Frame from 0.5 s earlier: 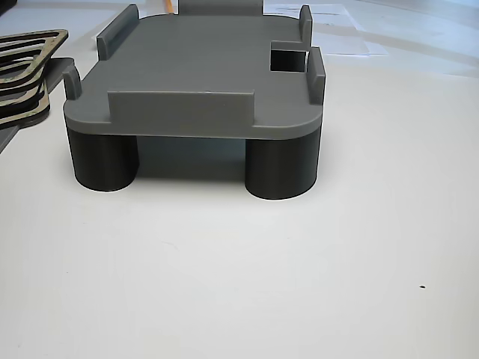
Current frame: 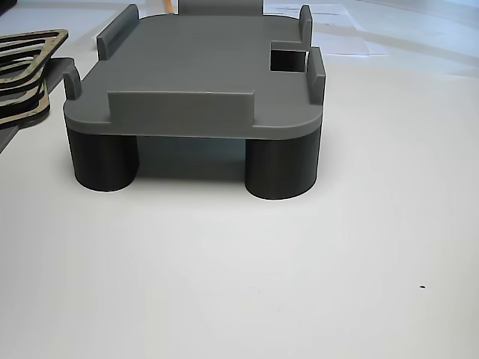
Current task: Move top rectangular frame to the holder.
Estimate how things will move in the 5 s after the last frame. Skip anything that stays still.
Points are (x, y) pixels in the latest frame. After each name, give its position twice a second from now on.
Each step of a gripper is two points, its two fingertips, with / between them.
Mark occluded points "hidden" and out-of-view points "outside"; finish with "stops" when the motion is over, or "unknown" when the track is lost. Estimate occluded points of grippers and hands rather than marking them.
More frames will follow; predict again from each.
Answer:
tan and black rectangular frame: (11, 58) (11, 58) (11, 58) (11, 58) (11, 58) (11, 58) (11, 58) (11, 58) (58, 43) (117, 24) (175, 5)
black robot gripper: outside outside outside outside (0, 58)/(1, 51) outside outside outside outside outside (120, 4)/(136, 1)

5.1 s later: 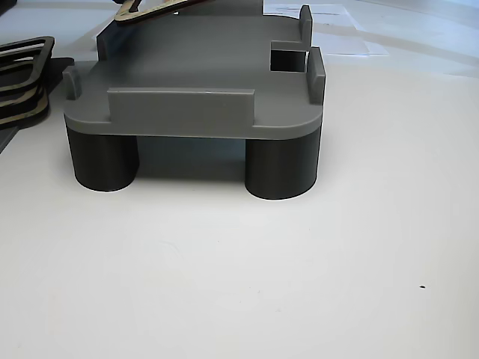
tan and black rectangular frame: (187, 2) (197, 8) (206, 14) (213, 20) (208, 28) (203, 36) (201, 45) (203, 55) stops
black robot gripper: (120, 4)/(136, 1) (112, 21)/(130, 17) (105, 37)/(123, 33) (96, 52)/(118, 47) (81, 57)/(114, 51) (66, 62)/(110, 56) (58, 65)/(108, 59) outside outside outside outside

